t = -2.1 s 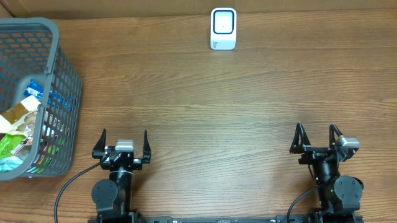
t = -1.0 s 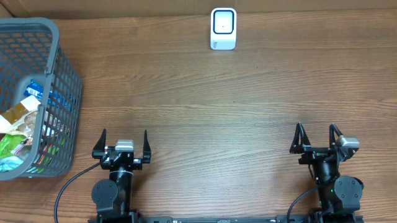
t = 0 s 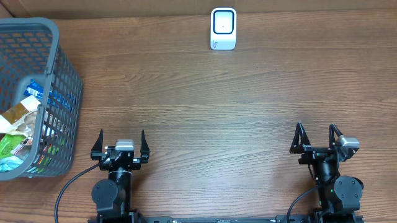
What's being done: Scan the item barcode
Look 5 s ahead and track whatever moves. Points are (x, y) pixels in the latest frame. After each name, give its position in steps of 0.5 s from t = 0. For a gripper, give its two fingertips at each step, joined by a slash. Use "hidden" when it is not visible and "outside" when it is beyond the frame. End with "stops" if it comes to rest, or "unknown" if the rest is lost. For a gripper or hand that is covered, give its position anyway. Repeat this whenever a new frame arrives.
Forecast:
beige and brown snack pouch: (26, 120) (26, 120) (26, 120) (26, 120) hidden hidden hidden (28, 119) (28, 110) (44, 75) (101, 86)
left gripper: (102, 129)/(143, 129) (101, 126)/(143, 126) (89, 110)/(136, 110) (110, 69)/(128, 68) (103, 33)/(116, 37) (77, 53)/(86, 60) (54, 84)/(56, 94) (33, 107)/(31, 120) (26, 95)/(27, 109) (40, 67)/(42, 76) (93, 56)/(96, 68)
right gripper: (300, 123)/(332, 124) (296, 124)/(329, 123) (302, 117)/(338, 116) (303, 95)/(312, 119) (291, 81)/(297, 107) (287, 87)/(294, 110) (285, 93)/(292, 113) (283, 98)/(290, 115) (282, 96)/(290, 114) (280, 93)/(288, 111) (271, 86)/(280, 103)

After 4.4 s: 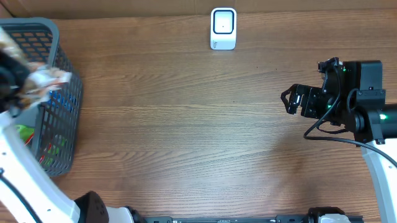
beige and brown snack pouch: (32, 73) (90, 84) (147, 94) (182, 100) stops
blue snack wrapper: (48, 96) (48, 96) (48, 96) (48, 96) hidden (48, 96) (50, 97) (55, 100) (59, 103) stops
left gripper: (30, 69)/(31, 78) (83, 58)/(85, 70) (136, 47)/(140, 62) (136, 29)/(145, 49) (72, 21)/(86, 41) (37, 45)/(47, 60) (39, 78)/(41, 92) (45, 86)/(47, 99) (49, 87)/(49, 102) (35, 69)/(40, 83) (37, 66)/(42, 78)
right gripper: (282, 95)/(290, 112) (273, 87)/(282, 105) (264, 80)/(273, 97) (231, 77)/(241, 92) (190, 83)/(199, 95) (207, 91)/(214, 98) (269, 89)/(276, 91) (271, 94)/(279, 95) stops

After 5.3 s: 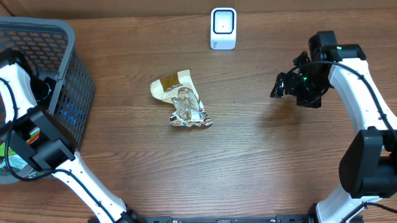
beige and brown snack pouch: (182, 100) (182, 100) (182, 100) (187, 98) (192, 95) stops
blue snack wrapper: (60, 105) (56, 99) (112, 55) (140, 96) (162, 130) stops
green snack bag: (29, 142) (29, 142) (26, 141) (26, 141) (32, 140) (37, 140) (37, 140) (38, 139) (38, 133) stops
left gripper: (52, 82)/(51, 95) (45, 82)/(47, 90) (107, 38)/(110, 48) (106, 31)/(112, 48) (61, 34)/(70, 52) (33, 85)/(36, 101) (34, 128)/(33, 143) (32, 129)/(32, 140) (30, 113)/(31, 124) (20, 84)/(29, 92) (31, 81)/(39, 91)

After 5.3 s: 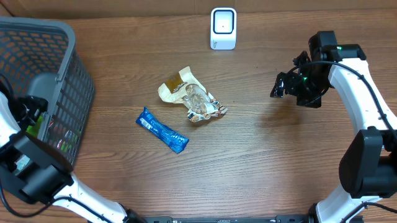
green snack bag: (40, 135) (41, 137) (25, 117) (46, 67) (142, 97) (168, 107) stops
left gripper: (45, 100)/(42, 114) (44, 113)/(42, 123) (23, 100)/(24, 110) (51, 73)/(55, 84) (138, 102)/(147, 101) (113, 110)/(122, 108) (46, 107)/(54, 110) (6, 109)/(16, 115) (21, 118)/(36, 126) (23, 129)/(36, 135) (23, 137)/(33, 142)

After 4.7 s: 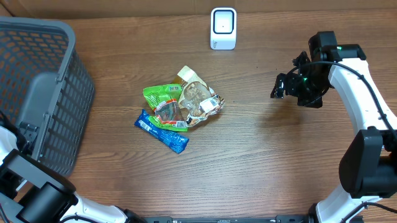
beige and brown snack pouch: (195, 96) (195, 96) (195, 96) (195, 96) (195, 96) (199, 95) (199, 93) (198, 92) (198, 92) (202, 91) (203, 91)
light teal packet: hidden (21, 155) (25, 144) (84, 108) (143, 72) (180, 121) (195, 141) (195, 141) (194, 144) (198, 147) (198, 147)
left gripper: (24, 134)/(35, 139) (23, 140)/(32, 145) (22, 131)/(26, 140) (83, 95)/(85, 106) (143, 59)/(144, 72) (177, 96)/(187, 99) (151, 59)/(163, 66) (113, 9)/(123, 25) (114, 12)/(125, 30) (115, 12)/(126, 30) (116, 10)/(129, 29)
right gripper: (271, 97)/(279, 98) (271, 98)/(279, 99) (271, 98)/(279, 99) (269, 95)/(278, 97) (266, 93)/(277, 95) (263, 93)/(274, 95) (237, 102)/(245, 104) (205, 120)/(211, 123) (195, 139)/(202, 139) (224, 129)/(236, 135) (209, 125)/(218, 129)

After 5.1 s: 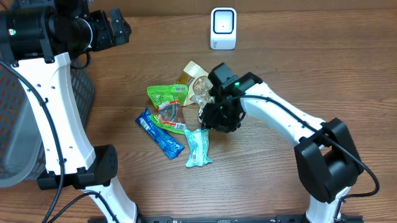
light teal packet: (198, 147) (197, 148) (220, 129) (252, 119) (265, 120) (269, 117) (272, 114) (273, 114) (269, 116) (272, 105) (278, 55)
right gripper: (203, 125)/(211, 128) (199, 132)/(206, 136) (223, 116)/(227, 120) (254, 107)/(258, 112) (267, 107)/(273, 111) (273, 101)/(280, 105) (280, 95)/(288, 98) (278, 104)/(289, 108) (275, 112)/(285, 116) (280, 103)/(288, 107) (280, 61)/(284, 64)

